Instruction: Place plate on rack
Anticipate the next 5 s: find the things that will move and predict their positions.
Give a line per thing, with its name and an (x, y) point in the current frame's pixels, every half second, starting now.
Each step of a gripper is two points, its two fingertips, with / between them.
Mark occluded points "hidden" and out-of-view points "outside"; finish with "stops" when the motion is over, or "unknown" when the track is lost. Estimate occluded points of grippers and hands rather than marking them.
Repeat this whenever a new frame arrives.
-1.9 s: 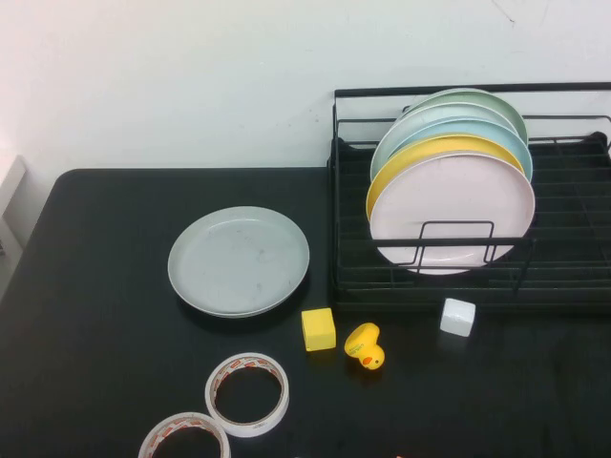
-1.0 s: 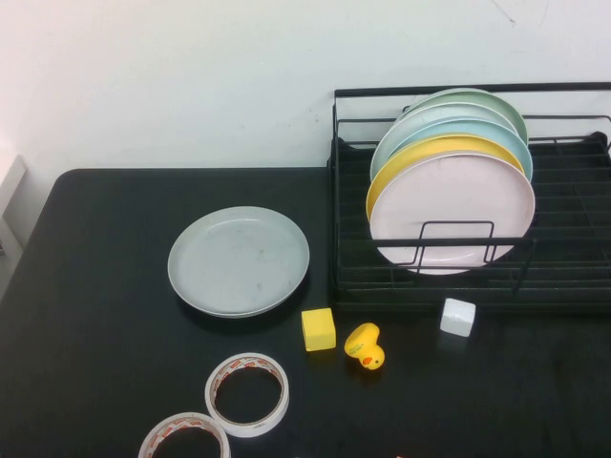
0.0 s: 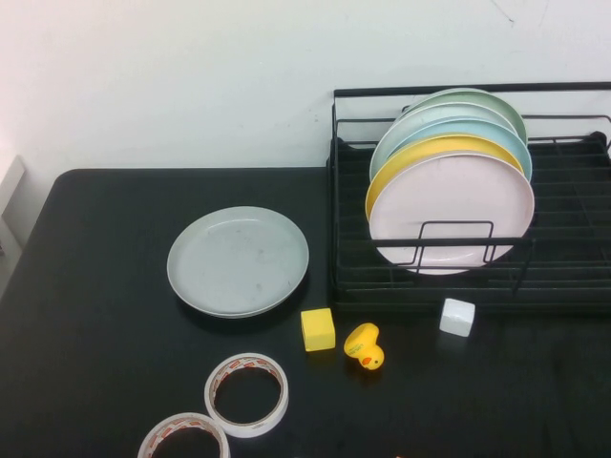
pale gray plate: (239, 261) (239, 261) (239, 261) (239, 261) (239, 261) (242, 262) (257, 260) (262, 232) (256, 212) (248, 170) (243, 175)
robot's left gripper: outside (22, 301)/(22, 301) (63, 230)/(108, 229) (145, 262)/(186, 256) (151, 256)/(189, 251) (175, 279)/(198, 277) (189, 269)/(190, 269) (201, 247)/(201, 247) (185, 209)/(185, 209) (146, 124)/(146, 123) (131, 152)/(131, 152)

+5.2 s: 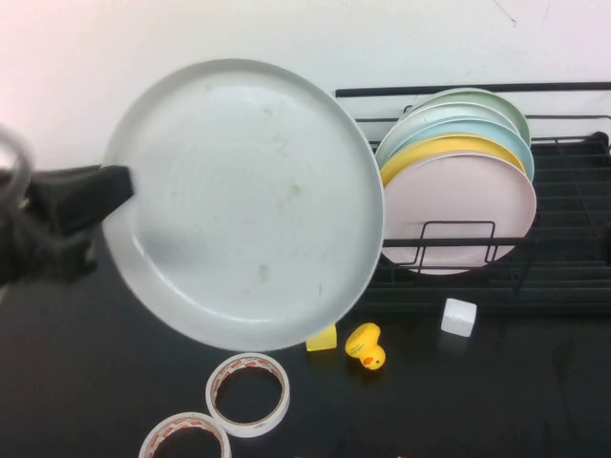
pale gray plate: (243, 205) (259, 227) (258, 230) (278, 211) (298, 192) (385, 148) (461, 140) (452, 180) (454, 184) (464, 188) (470, 212)
robot's left gripper: (118, 182)/(119, 182) (123, 203)/(123, 203) (126, 201)/(126, 201) (125, 200)/(126, 200) (94, 187)/(129, 196) (98, 222)/(113, 222) (145, 281)/(145, 281) (145, 312)/(145, 312) (145, 313)/(145, 313) (145, 313)/(145, 314) (149, 320)/(150, 320)
robot's right gripper: (606, 236)/outside (483, 146)/(497, 91) (368, 178)/(378, 131) (311, 179)/(321, 163) (320, 136)/(326, 125) (449, 87)/(456, 76) (493, 107)/(497, 94) (480, 146)/(483, 133) (483, 148)/(486, 136) (495, 151)/(500, 135) (507, 128)/(528, 91)

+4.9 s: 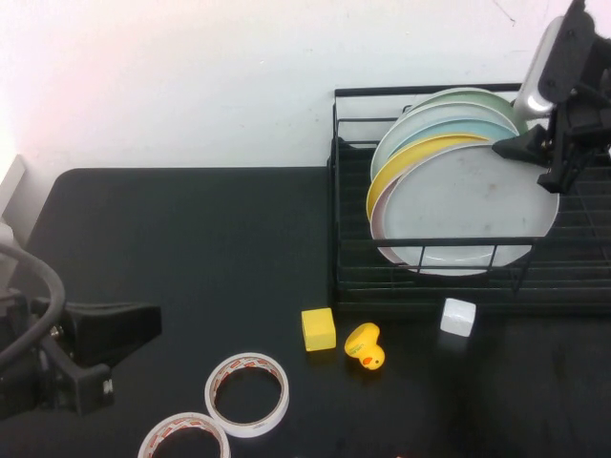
pale gray plate: (471, 209) (465, 225) (463, 232) stops
robot's left gripper: (149, 320)/(149, 320) (150, 322)/(151, 322) (99, 346)/(99, 346) (38, 430)/(38, 430) outside stops
robot's right gripper: (502, 145)/(520, 108) (527, 79)/(539, 65) (566, 45)/(566, 45) outside outside outside outside outside outside stops

